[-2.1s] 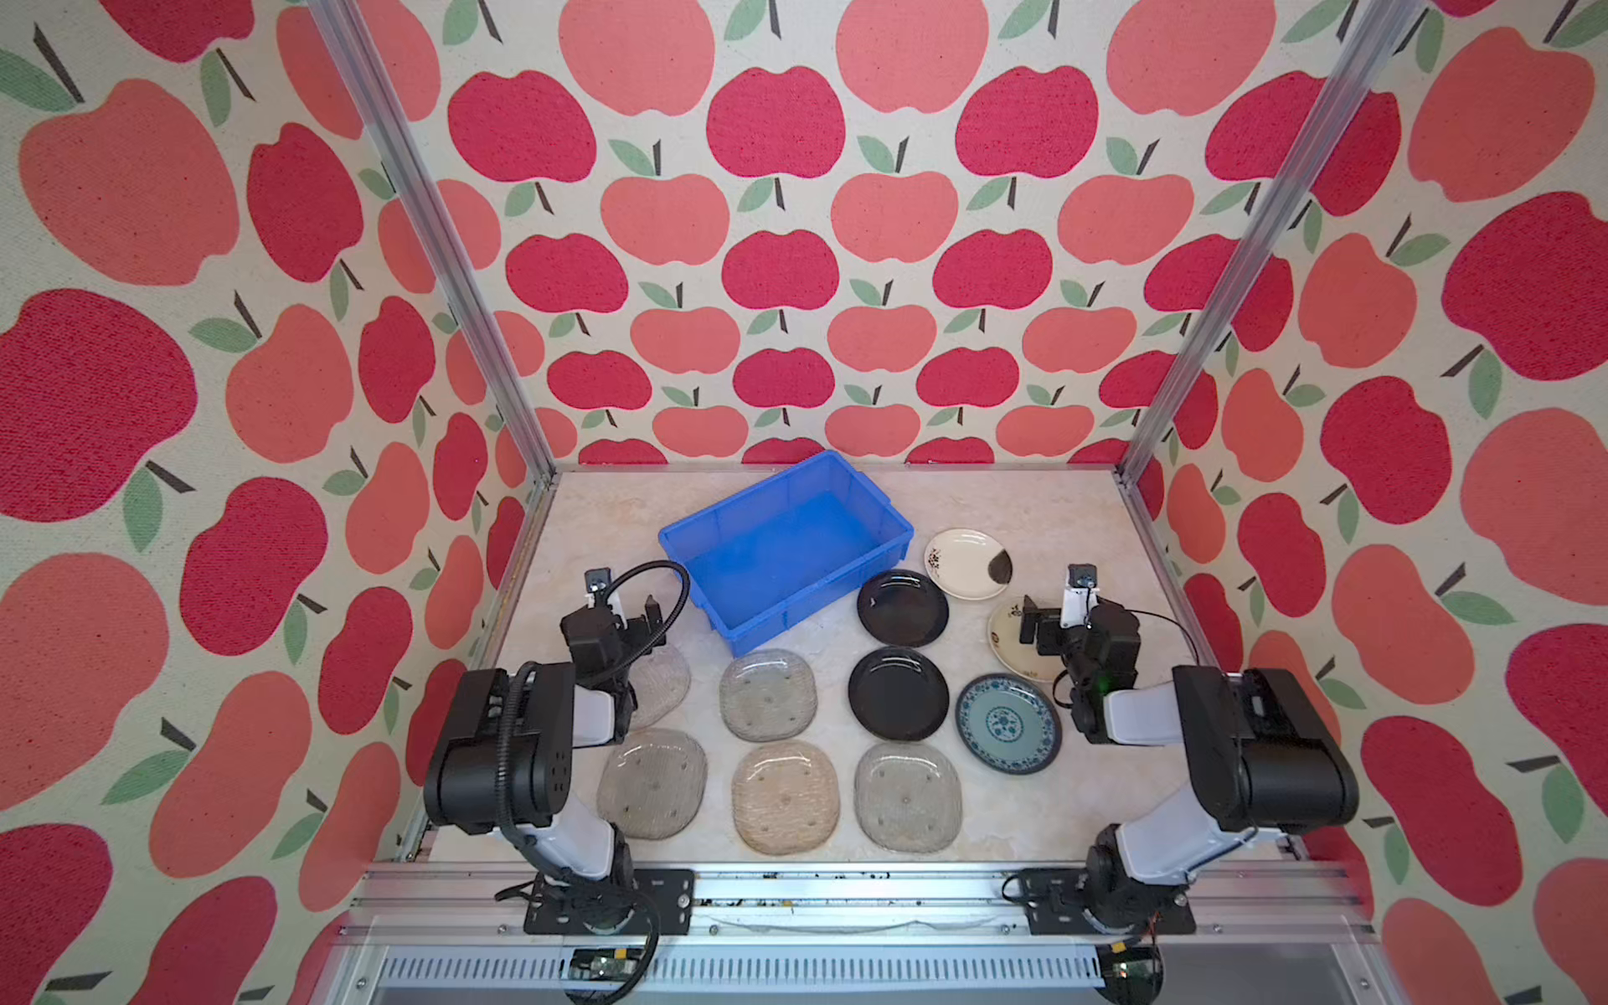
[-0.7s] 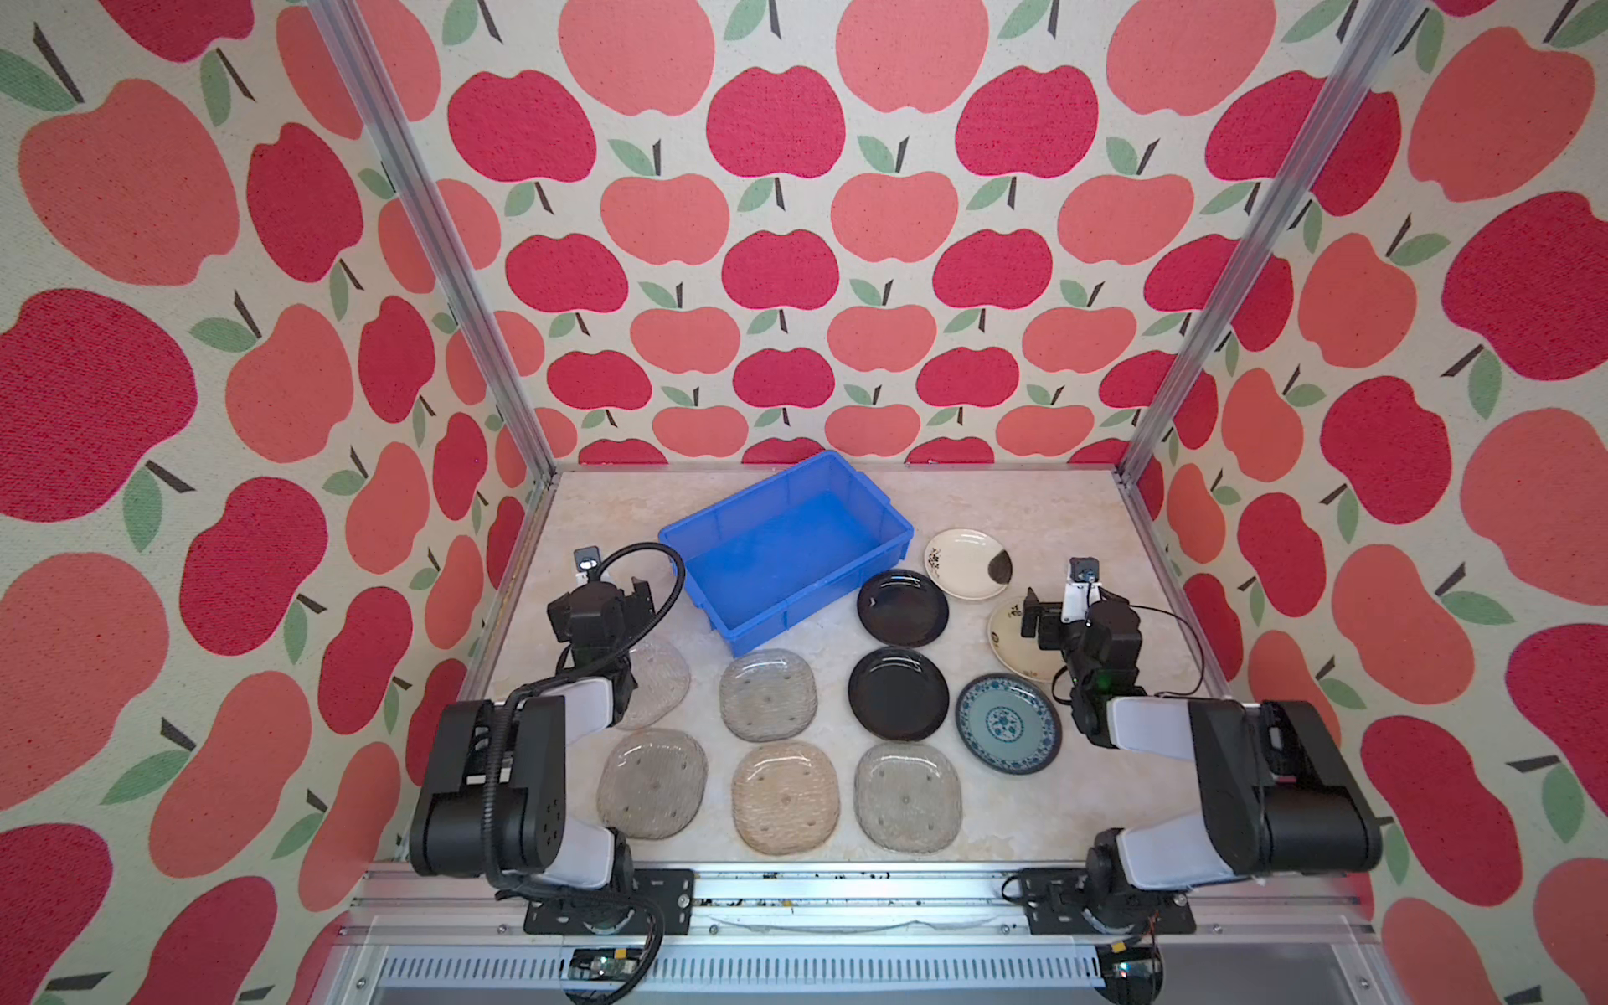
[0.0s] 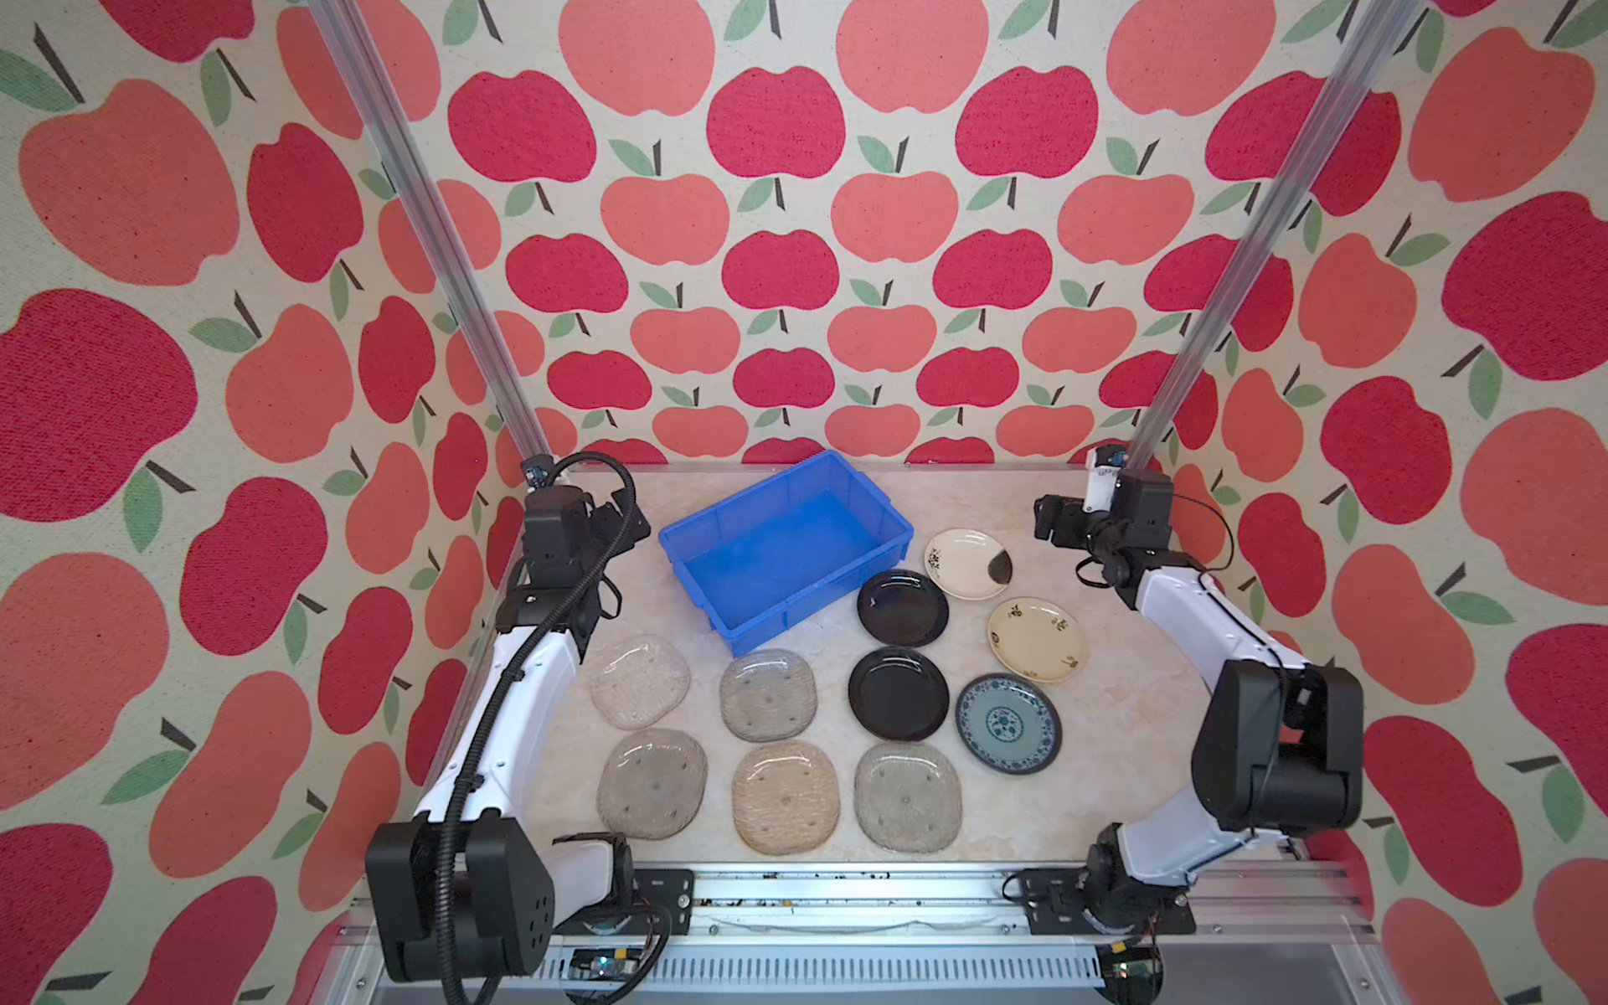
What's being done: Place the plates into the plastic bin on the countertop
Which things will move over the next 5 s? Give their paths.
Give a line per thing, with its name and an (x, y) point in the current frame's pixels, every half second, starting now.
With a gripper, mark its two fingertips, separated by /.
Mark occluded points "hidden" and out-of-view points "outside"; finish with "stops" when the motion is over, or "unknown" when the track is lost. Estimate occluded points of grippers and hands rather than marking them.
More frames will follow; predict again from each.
white plate with dark patch: (967, 563) (967, 563) (967, 563) (967, 563) (967, 563) (977, 560) (957, 481) (841, 467) (763, 537) (757, 566) (748, 578)
robot's left gripper: (568, 523)/(630, 496) (683, 538)/(731, 519) (699, 526)/(742, 507) (704, 523)/(747, 504) (709, 529)/(751, 510) (709, 531)/(753, 512) (708, 532)/(753, 513) (694, 519)/(738, 499) (694, 520)/(736, 500) (693, 533)/(736, 512) (690, 537)/(734, 516)
robot's right gripper: (1037, 504)/(1089, 511) (1021, 535)/(1039, 544) (1011, 556)/(1024, 565) (1005, 563)/(1015, 571) (1000, 566)/(1004, 570) (1014, 562)/(1016, 564) (1001, 475)/(1003, 476) (877, 458)/(879, 458) (795, 518)/(797, 518) (787, 548)/(789, 548) (777, 561)/(786, 560)

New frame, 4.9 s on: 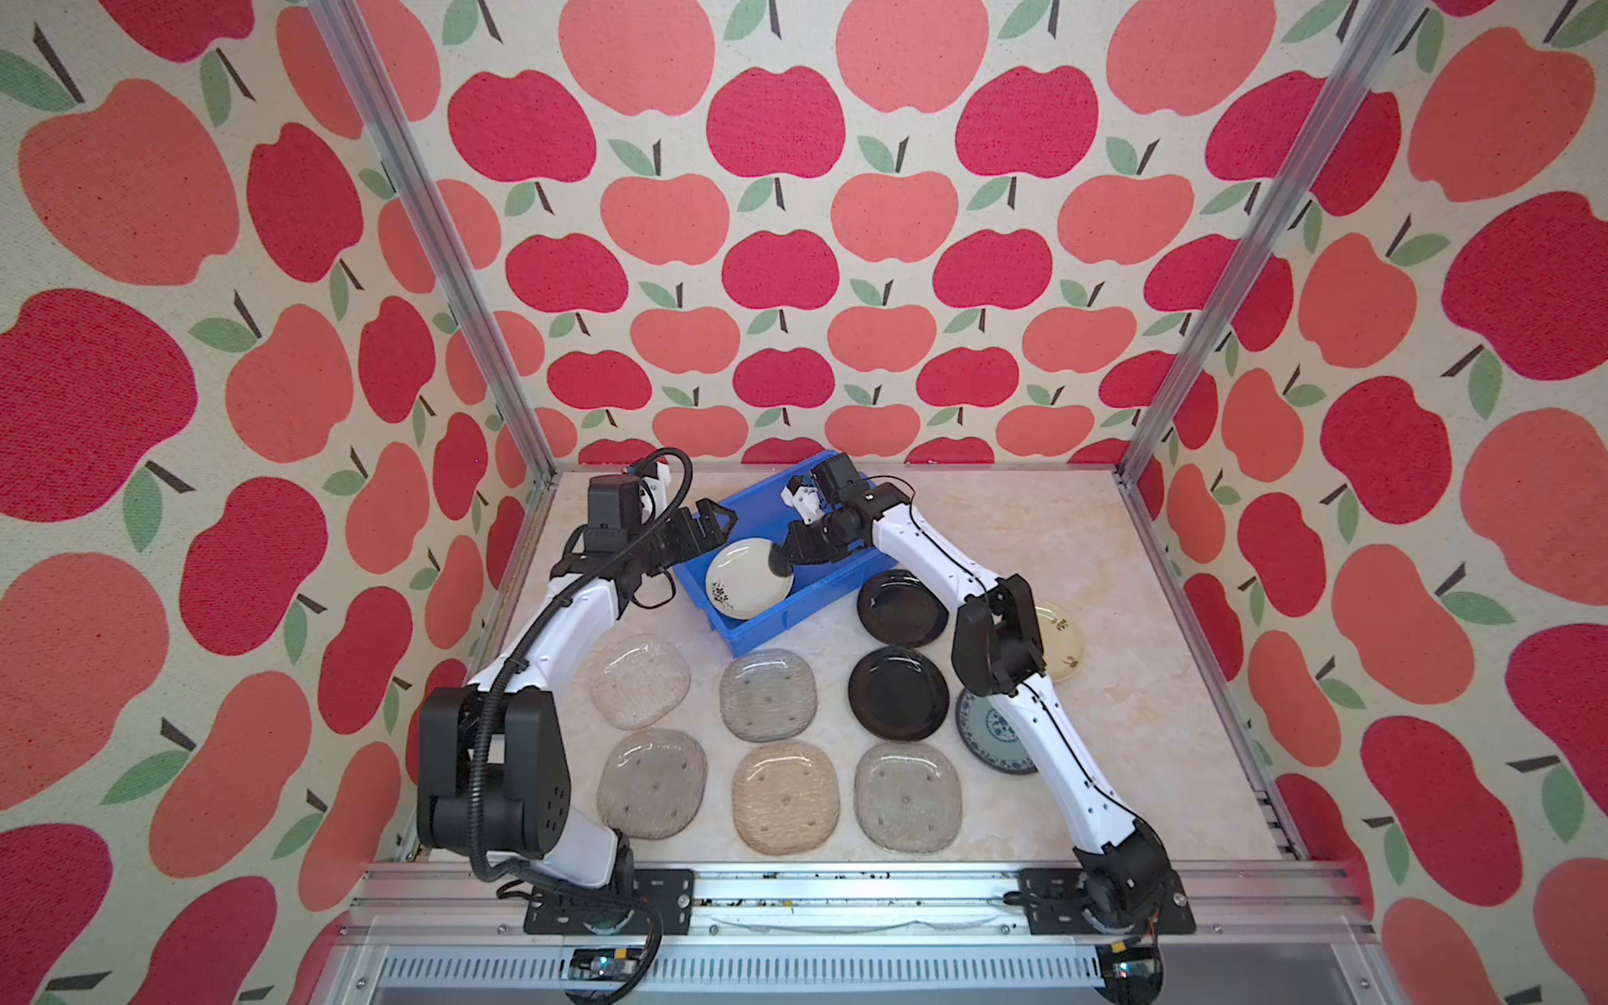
grey glass plate: (907, 796) (907, 796) (907, 796) (907, 796) (907, 796) (907, 796) (908, 796) (913, 794) (890, 673) (855, 585) (831, 564)
robot's left gripper: (690, 537)/(734, 516) (684, 544)/(729, 523) (659, 560)/(708, 537) (661, 566)/(709, 542) (690, 571)/(738, 551) (691, 566)/(740, 547) (692, 571)/(739, 553) (693, 573)/(740, 555) (709, 557)/(747, 543) (751, 550)/(772, 543) (771, 570)/(790, 565)
robot's right gripper: (778, 559)/(784, 559) (778, 554)/(793, 552) (815, 516)/(831, 510) (872, 665)/(891, 656) (949, 751)/(973, 749) (953, 791)/(972, 793) (946, 793)/(958, 795) (957, 794)/(959, 794) (932, 657)/(934, 657) (897, 577)/(898, 577) (875, 553)/(876, 553)

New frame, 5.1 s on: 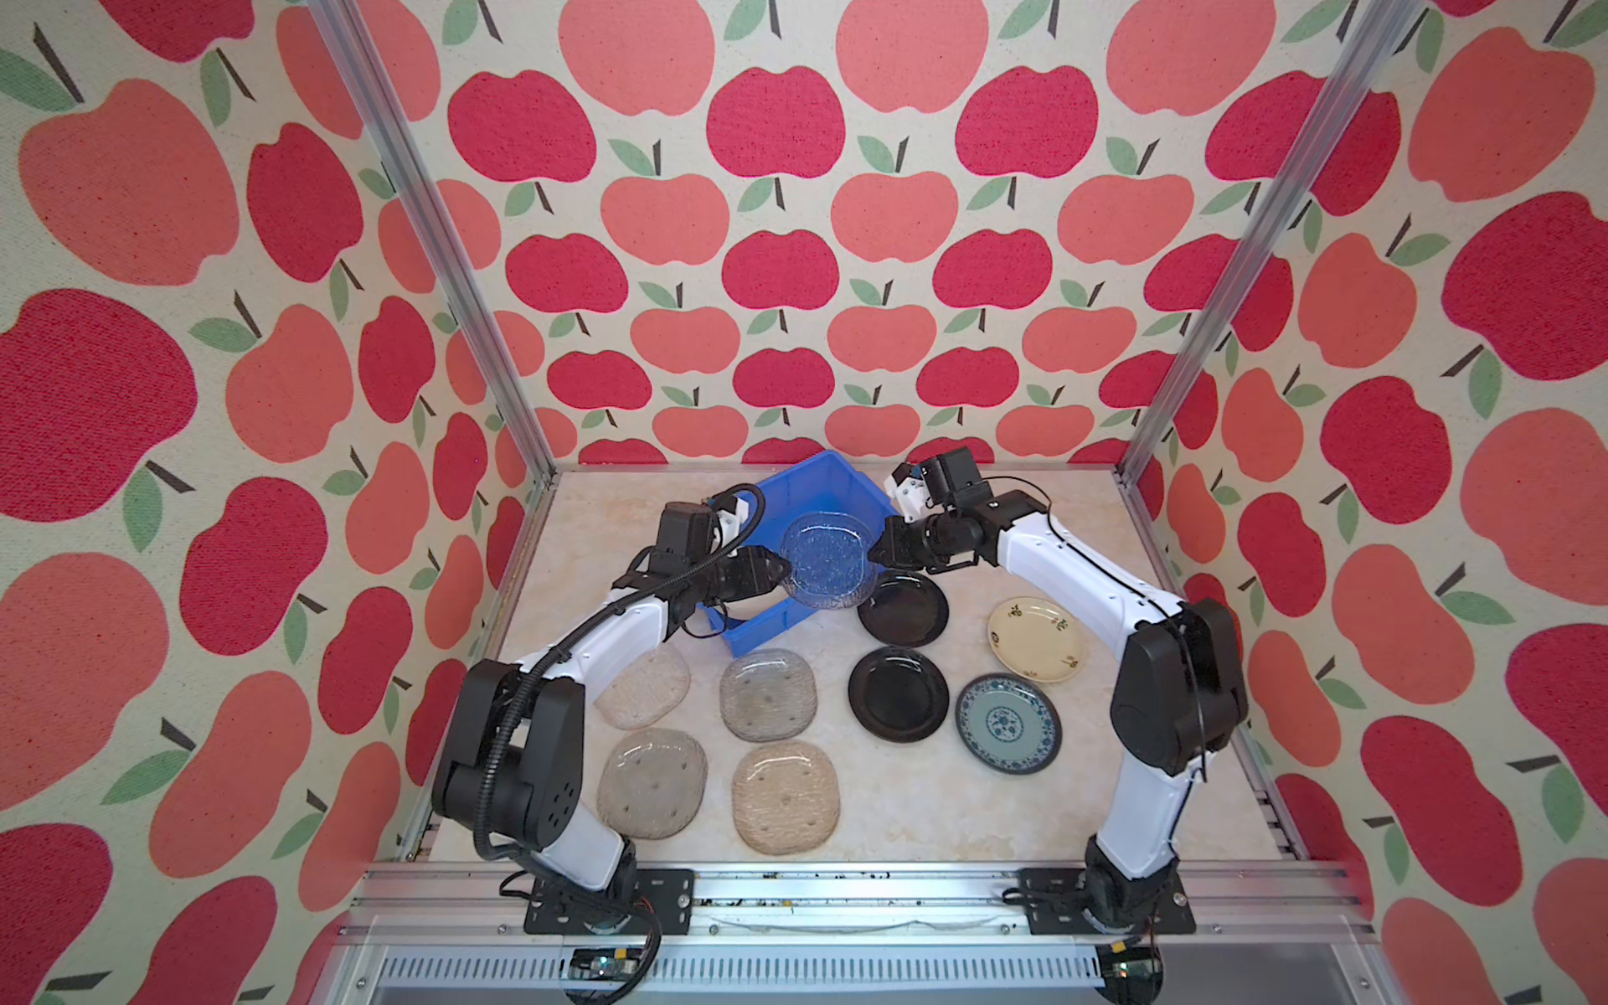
grey glass plate: (827, 560) (819, 563) (804, 528) (809, 520) stops
robot's left gripper: (772, 572)/(791, 566) (780, 560)/(783, 559) (768, 533)/(771, 532) (781, 533)/(783, 531) (789, 538)/(791, 536) (786, 542)/(794, 533) (781, 528)/(802, 510) (747, 546)/(784, 528) (739, 652)/(779, 640) (730, 665)/(772, 651) (726, 665)/(768, 652)
robot's right gripper: (869, 556)/(871, 556) (858, 557)/(861, 557) (891, 503)/(912, 509) (901, 500)/(922, 506) (907, 502)/(927, 510) (905, 505)/(925, 512) (891, 512)/(910, 519) (857, 653)/(878, 647) (837, 746)/(856, 741) (829, 778)/(848, 776) (828, 775)/(842, 775)

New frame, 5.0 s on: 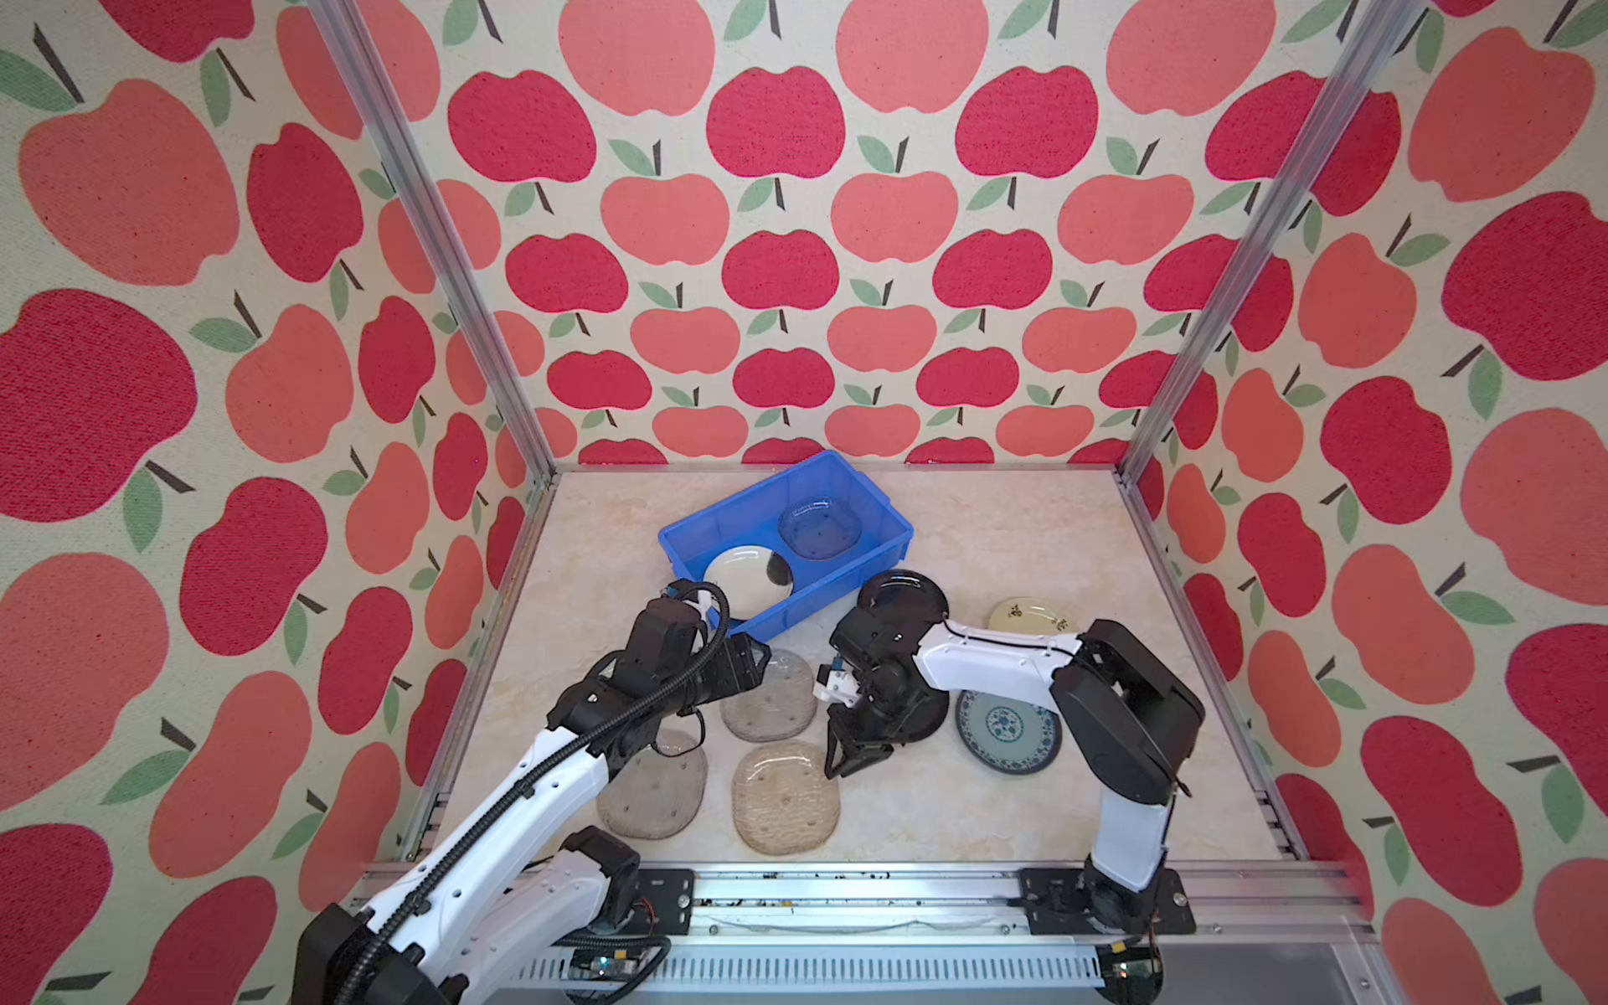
amber glass plate: (786, 796) (785, 796) (784, 796) (786, 793) (793, 774) (822, 673) (831, 616) (824, 606) (822, 602) (814, 581) (804, 536)
robot's left gripper: (726, 665)/(768, 652) (720, 664)/(762, 650) (711, 667)/(752, 651) (710, 666)/(751, 650) (712, 662)/(753, 646) (741, 602)/(770, 591) (765, 595)/(786, 587) (774, 586)/(782, 583) (777, 590)/(784, 587) (776, 588)/(778, 588) (763, 520)/(765, 519)
robot's right gripper: (828, 775)/(842, 775) (821, 776)/(835, 776) (822, 774)/(831, 773) (825, 772)/(827, 772) (841, 762)/(842, 762) (872, 647)/(873, 647) (880, 602)/(882, 602) (872, 599)/(873, 599) (868, 594)/(869, 594) (860, 585)/(869, 586) (907, 526)/(925, 532)

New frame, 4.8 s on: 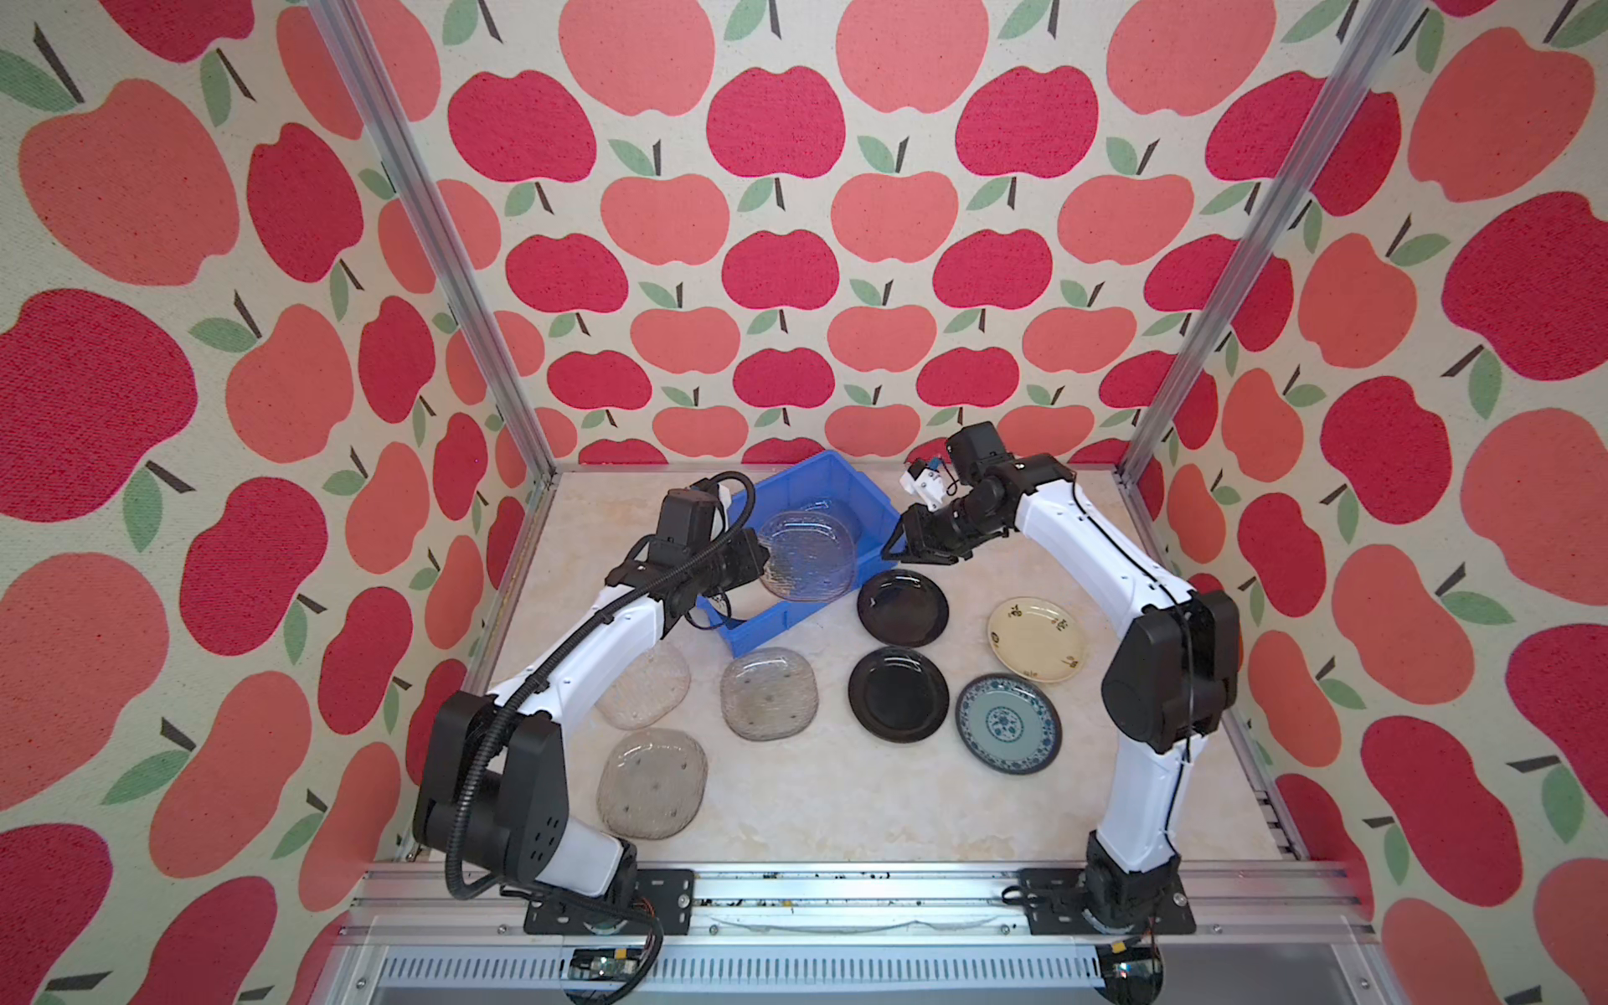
amber glass plate: (807, 555) (799, 508) (812, 517) (819, 523) stops
robot's left gripper: (765, 555)/(767, 554) (764, 510)/(766, 509) (786, 518)/(787, 517) (785, 534)/(786, 533) (785, 529)/(797, 518) (780, 531)/(802, 515) (795, 513)/(817, 500) (802, 524)/(823, 511) (788, 503)/(821, 488) (756, 587)/(796, 573) (726, 598)/(769, 583)
robot's right gripper: (884, 556)/(902, 559) (899, 512)/(917, 519) (902, 502)/(918, 510) (899, 506)/(914, 514) (895, 508)/(910, 515) (885, 509)/(901, 517) (881, 508)/(897, 515) (878, 517)/(894, 524) (849, 571)/(865, 573) (811, 660)/(826, 657) (806, 690)/(820, 688)

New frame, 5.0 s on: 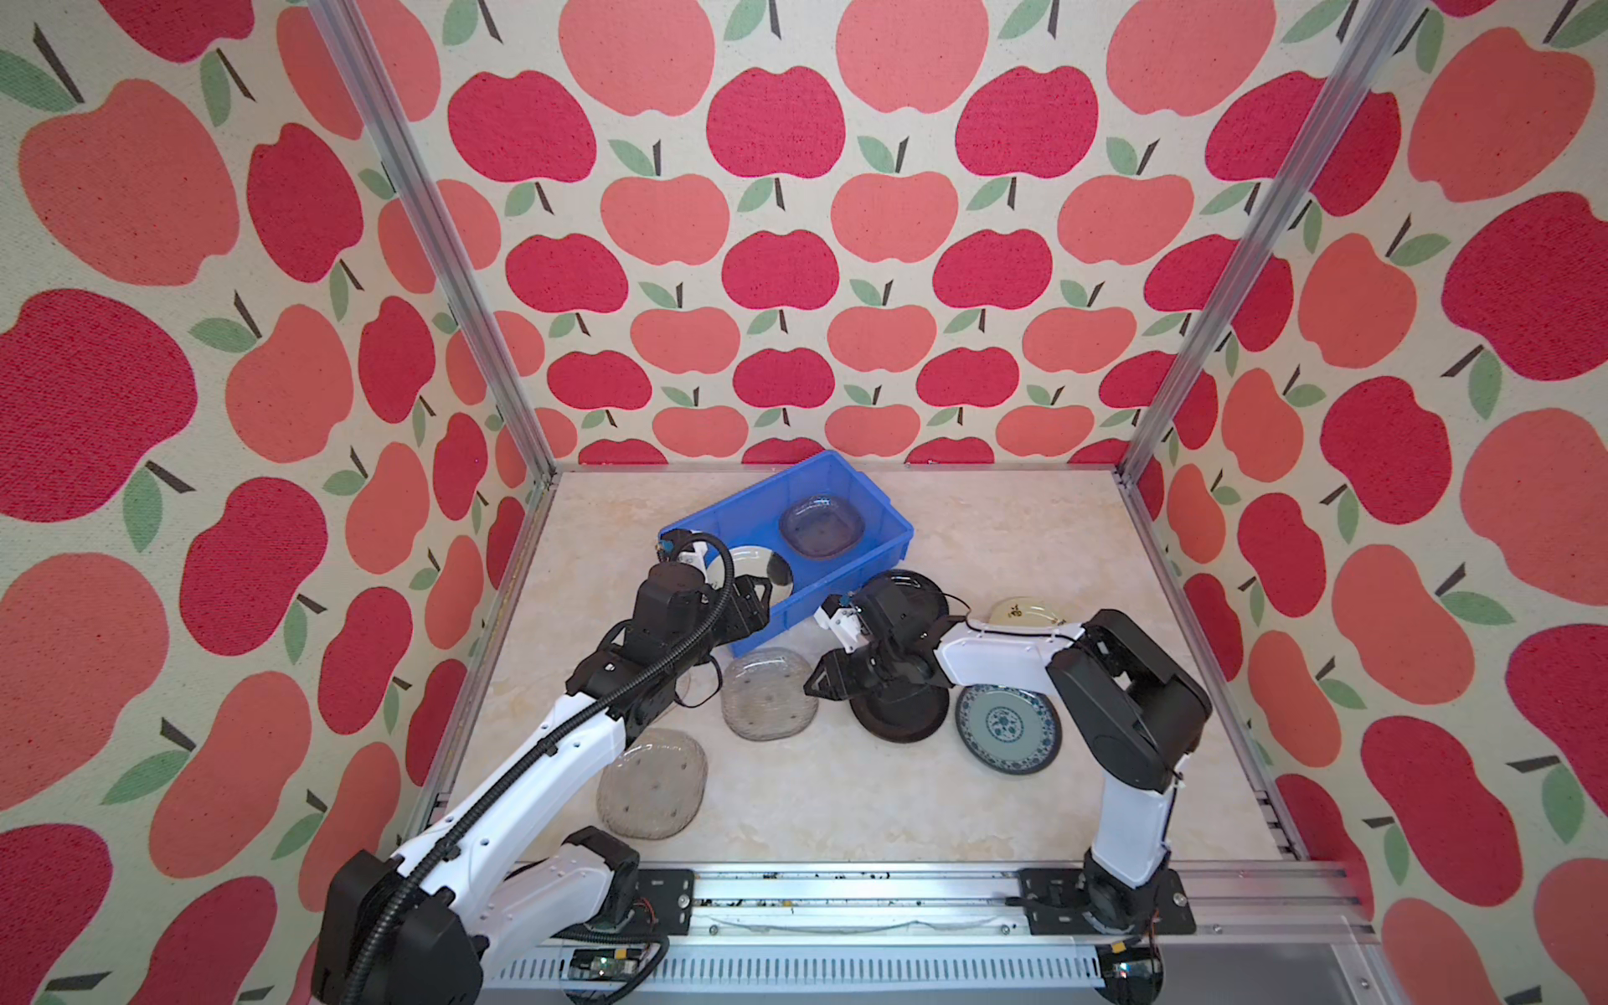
grey glass plate: (769, 693) (769, 693) (772, 696) (776, 698) (800, 662) (829, 616) (844, 586) (835, 582) (819, 563) (806, 530) (812, 510)
robot's left gripper: (726, 598)/(769, 583) (720, 605)/(763, 590) (720, 607)/(763, 592) (716, 608)/(760, 593) (738, 575)/(779, 561) (769, 573)/(796, 561) (781, 582)/(798, 572) (781, 582)/(795, 577) (783, 578)/(784, 577) (757, 519)/(759, 518) (777, 519)/(778, 518)
robot's right gripper: (806, 690)/(820, 688) (802, 687)/(813, 686) (806, 688)/(811, 687) (810, 687)/(812, 687) (849, 642)/(851, 641) (887, 597)/(889, 597) (882, 577)/(883, 578) (876, 571)/(877, 571) (864, 562)/(873, 562) (902, 497)/(916, 501) (900, 491)/(913, 497)

